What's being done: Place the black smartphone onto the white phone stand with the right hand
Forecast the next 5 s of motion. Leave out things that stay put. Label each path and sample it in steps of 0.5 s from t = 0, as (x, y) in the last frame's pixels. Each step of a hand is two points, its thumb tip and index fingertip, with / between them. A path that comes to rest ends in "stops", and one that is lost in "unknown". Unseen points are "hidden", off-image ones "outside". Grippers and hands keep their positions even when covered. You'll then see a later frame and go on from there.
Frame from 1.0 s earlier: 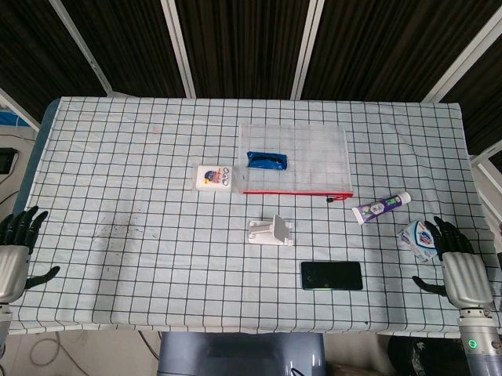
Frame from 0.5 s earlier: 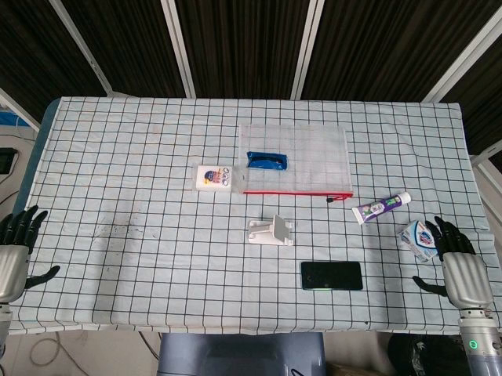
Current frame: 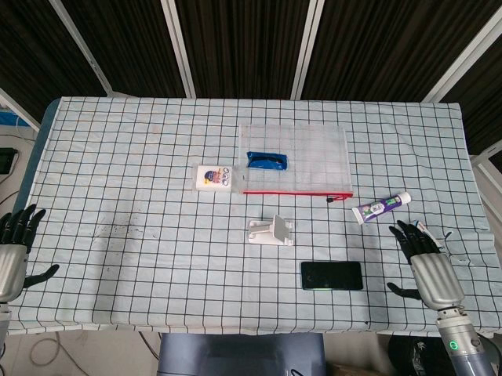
black smartphone: (332, 276) (332, 276) (332, 276) (332, 276) (332, 275) (332, 274) (331, 272) (325, 245) (314, 211) (303, 206) (289, 212)
right robot hand: (388, 284)/(390, 227) (344, 299)/(332, 251) (332, 299)/(321, 256) (326, 297)/(315, 258) (323, 292)/(314, 257) (321, 289)/(315, 257) (321, 288)/(315, 256) (316, 259)/(315, 227) (309, 223)/(310, 198) (297, 218)/(302, 193) (284, 224)/(289, 198)

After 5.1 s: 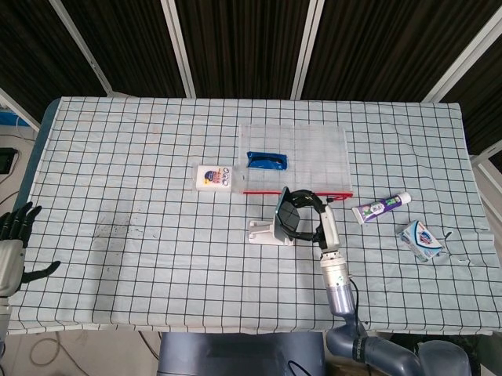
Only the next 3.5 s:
black smartphone: (286, 214) (279, 215) (277, 219) (276, 222) stops
right robot hand: (282, 225)/(286, 199) (274, 226)/(278, 200) (273, 230)/(276, 204) (270, 233)/(275, 207) (270, 233)/(275, 207) (269, 238)/(281, 198) (275, 241)/(293, 192) (327, 247)/(340, 195)

